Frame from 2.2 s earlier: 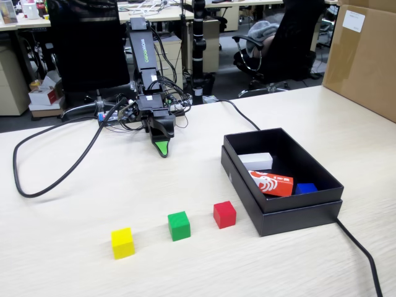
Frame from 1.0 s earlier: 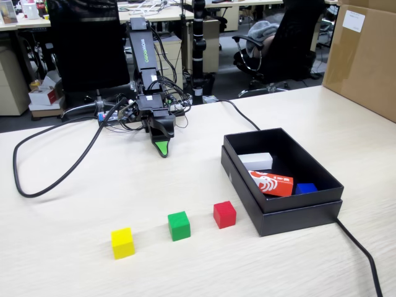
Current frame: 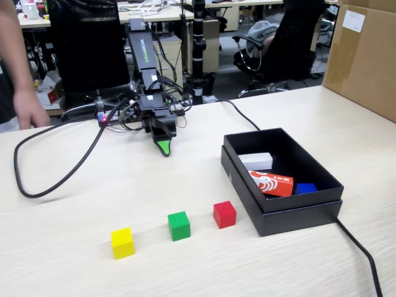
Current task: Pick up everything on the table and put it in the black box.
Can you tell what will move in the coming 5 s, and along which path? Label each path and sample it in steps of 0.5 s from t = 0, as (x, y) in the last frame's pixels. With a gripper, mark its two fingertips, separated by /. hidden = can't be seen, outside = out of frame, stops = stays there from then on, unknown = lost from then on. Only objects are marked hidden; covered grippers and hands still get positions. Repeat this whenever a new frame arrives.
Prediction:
red cube: (225, 215) (225, 215) (225, 215) (225, 215) (225, 215) (225, 215) (225, 215) (225, 215) (225, 215) (223, 207) (236, 170)
black robot gripper: (167, 155)/(173, 135) (163, 154)/(166, 138) (185, 158)/(189, 150) (207, 162)/(212, 161) (220, 176)/(225, 181) (221, 195)/(226, 202) (222, 200)/(230, 210) (221, 205)/(230, 218) (221, 205)/(230, 218) (221, 205)/(228, 216) (234, 169)/(244, 178)

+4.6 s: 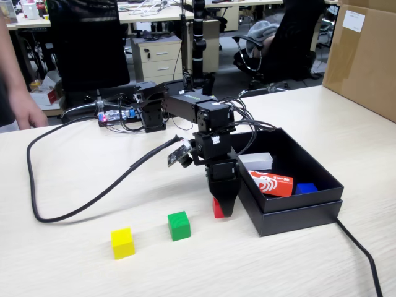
red cube: (223, 205) (239, 161) (256, 117) (266, 117) (273, 147) (278, 171) stops
black robot gripper: (221, 205)/(228, 215) (237, 160)/(248, 168) (253, 115)/(269, 121) (260, 111)/(276, 118) (259, 136)/(273, 143) (256, 153)/(269, 160) (244, 140)/(255, 144) (204, 145)/(209, 150) (173, 177)/(177, 180) (172, 203)/(177, 210) (175, 214)/(179, 225)

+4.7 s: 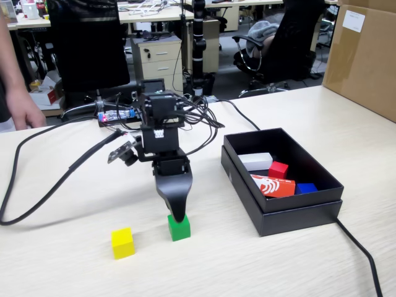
green cube: (179, 226) (179, 226) (179, 225) (180, 220) (188, 196) (249, 152) (273, 148) (269, 170) (256, 168) stops
black robot gripper: (174, 212)/(179, 222) (175, 216)/(179, 227) (175, 220)/(178, 232) (177, 218)/(180, 230) (185, 196)/(189, 207) (244, 151)/(259, 160) (268, 147)/(283, 157) (267, 155)/(283, 159) (240, 155)/(256, 157) (168, 192)/(165, 202) (130, 213)/(126, 227)

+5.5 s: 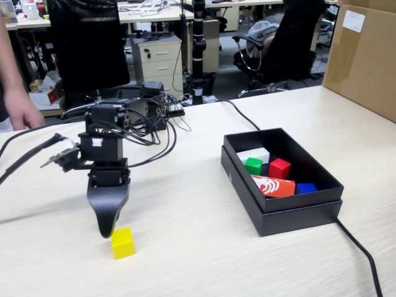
yellow cube: (123, 243) (123, 243) (123, 243) (123, 243) (123, 243) (124, 239) (126, 231) (129, 225) (150, 212) (211, 168) (272, 124)
black robot gripper: (114, 221)/(106, 237) (119, 222)/(102, 238) (129, 226)/(116, 243) (132, 228)/(119, 246) (131, 228)/(119, 246) (130, 228)/(120, 246) (130, 228)/(123, 243) (132, 226)/(128, 239) (151, 212)/(151, 224) (210, 167)/(219, 177) (268, 121)/(286, 129)

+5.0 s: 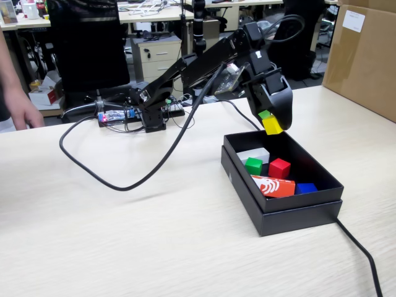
yellow cube: (272, 124) (273, 151) (275, 177) stops
black robot gripper: (268, 121)/(286, 129) (268, 137)/(286, 144) (267, 153)/(286, 158) (250, 135)/(271, 130) (190, 158)/(197, 158) (185, 164)/(192, 166) (192, 170)/(203, 177) (192, 164)/(204, 167) (189, 161)/(201, 157) (180, 158)/(187, 147) (177, 157)/(183, 143)

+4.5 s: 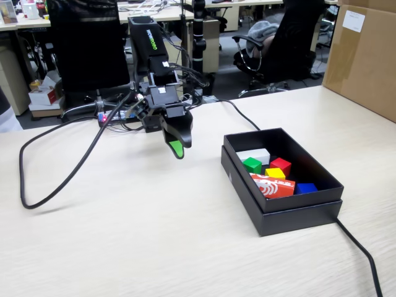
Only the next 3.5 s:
black robot gripper: (180, 158)/(187, 147) (177, 157)/(183, 143) (174, 156)/(178, 140) (172, 155)/(174, 137) stops

